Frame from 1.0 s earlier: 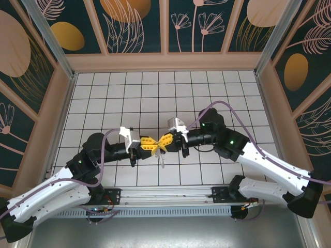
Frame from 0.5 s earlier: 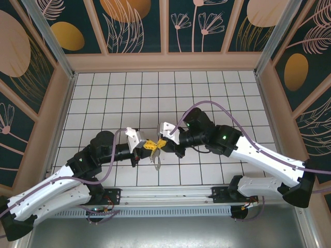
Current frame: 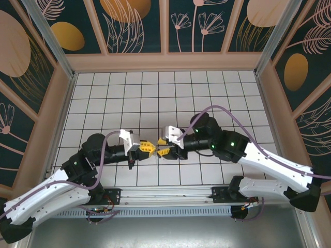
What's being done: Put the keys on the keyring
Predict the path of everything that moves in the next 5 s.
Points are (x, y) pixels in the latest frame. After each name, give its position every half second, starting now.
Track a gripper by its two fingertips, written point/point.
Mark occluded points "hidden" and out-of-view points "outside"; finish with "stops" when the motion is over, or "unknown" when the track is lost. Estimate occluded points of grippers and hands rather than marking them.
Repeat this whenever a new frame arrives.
metal keyring plate with rings: (157, 158) (155, 158) (155, 160) (157, 163) (160, 159) (162, 157) (162, 156) (161, 154) (160, 151) (163, 147) (163, 143)
key with black tag: (159, 150) (163, 149) (163, 149) (161, 148) (162, 146) (163, 144) (164, 143) (163, 143) (162, 143) hidden hidden
robot's left gripper: (155, 148)/(155, 148) (156, 148)/(156, 148) (156, 148)/(156, 148) (156, 147)/(156, 147) (158, 145)/(158, 145) (159, 146)/(159, 146) (160, 145)/(160, 145) (159, 144)/(159, 144) (158, 143)/(158, 143) (158, 144)/(158, 144) (156, 138)/(159, 145)
robot's right gripper: (159, 152)/(159, 144) (159, 160)/(159, 147) (157, 151)/(157, 149) (159, 150)/(159, 149) (162, 146)/(162, 146) (164, 144)/(164, 143) (162, 141)/(162, 141) (160, 139)/(160, 138) (161, 137)/(161, 137) (164, 135)/(164, 135) (164, 131)/(165, 131)

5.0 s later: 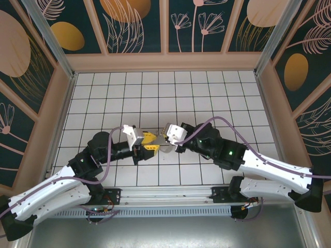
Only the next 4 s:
metal keyring plate with rings: (163, 143) (159, 125) (148, 104) (149, 105) (157, 119) stops
robot's left gripper: (156, 138)/(159, 146) (138, 129)/(152, 142) (131, 130)/(147, 138) (124, 127)/(141, 134) (129, 128)/(147, 135) (126, 114)/(145, 117) (99, 111)/(117, 106) (83, 120)/(102, 113) (85, 119)/(104, 115)
robot's right gripper: (164, 131)/(165, 130) (161, 112)/(161, 111) (151, 91)/(151, 91) (156, 106)/(156, 106) (167, 123)/(172, 120) (191, 115)/(207, 108) (221, 116)/(239, 117) (217, 118)/(235, 118) (222, 110)/(239, 111)

